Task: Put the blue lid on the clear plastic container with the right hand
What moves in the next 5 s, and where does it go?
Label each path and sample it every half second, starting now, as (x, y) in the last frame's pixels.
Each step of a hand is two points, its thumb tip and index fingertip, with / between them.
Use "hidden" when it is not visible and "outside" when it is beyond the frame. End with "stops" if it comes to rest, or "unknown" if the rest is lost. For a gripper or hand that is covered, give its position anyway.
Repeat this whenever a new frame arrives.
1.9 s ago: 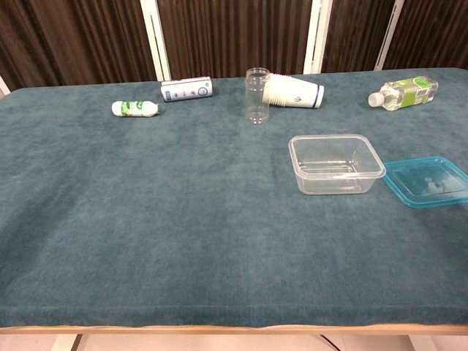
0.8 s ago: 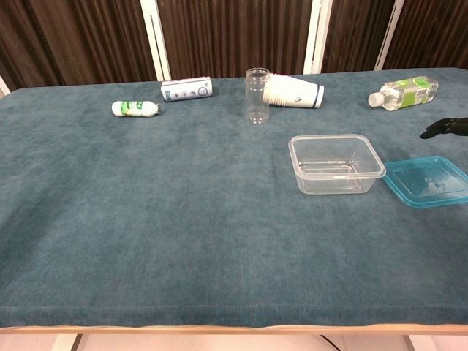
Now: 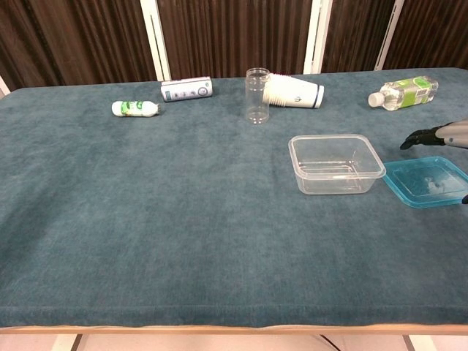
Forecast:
blue plastic lid: (429, 181) (429, 181) (428, 181) (429, 173) (431, 152) (385, 135) (350, 135) (328, 143) (327, 143) (331, 148) (335, 149)
five-fingered robot hand: (462, 202)/(400, 148) (451, 208)/(394, 155) (446, 209)/(389, 157) (446, 204)/(392, 146) (448, 187)/(396, 119) (393, 172)/(356, 103) (353, 169)/(326, 105) (331, 177)/(304, 114) (330, 177)/(303, 111) (334, 180)/(305, 114) (339, 180)/(310, 113)

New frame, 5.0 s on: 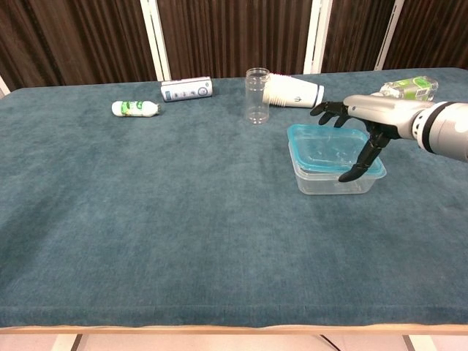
five-fingered robot hand: (339, 180)/(310, 113) (341, 181)/(313, 117) (347, 184)/(315, 120) (364, 174)/(325, 125) (364, 146)/(340, 135) (358, 157)/(333, 145) (358, 153)/(333, 141) (369, 141)/(338, 122) (397, 173)/(360, 154) (390, 184)/(354, 165) (390, 188)/(355, 169)

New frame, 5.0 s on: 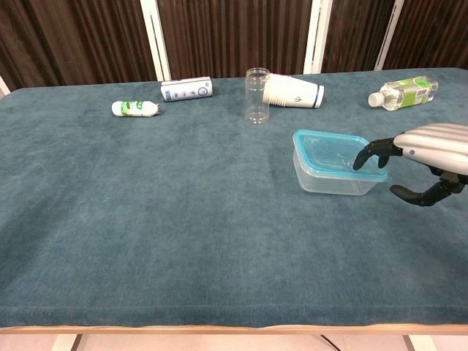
five-fingered robot hand: (390, 188)/(355, 169) (389, 189)/(355, 171) (383, 182)/(347, 162) (348, 184)/(311, 161) (331, 193)/(294, 169) (329, 198)/(292, 173) (335, 196)/(299, 170) (337, 183)/(302, 156) (322, 162)/(290, 137) (318, 161)/(288, 139) (317, 159)/(288, 143)

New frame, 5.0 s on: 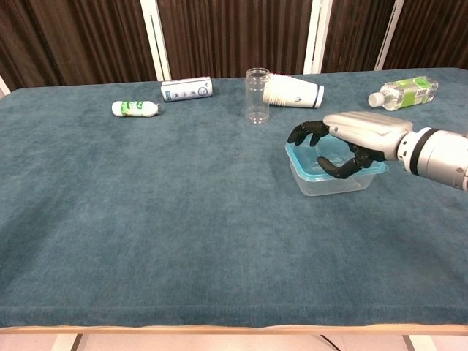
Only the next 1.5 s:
blue plastic lid: (335, 156) (346, 158) stops
clear plastic container: (334, 165) (346, 167) stops
five-fingered robot hand: (317, 159)/(288, 143) (333, 166)/(303, 141) (376, 154)/(336, 98) outside

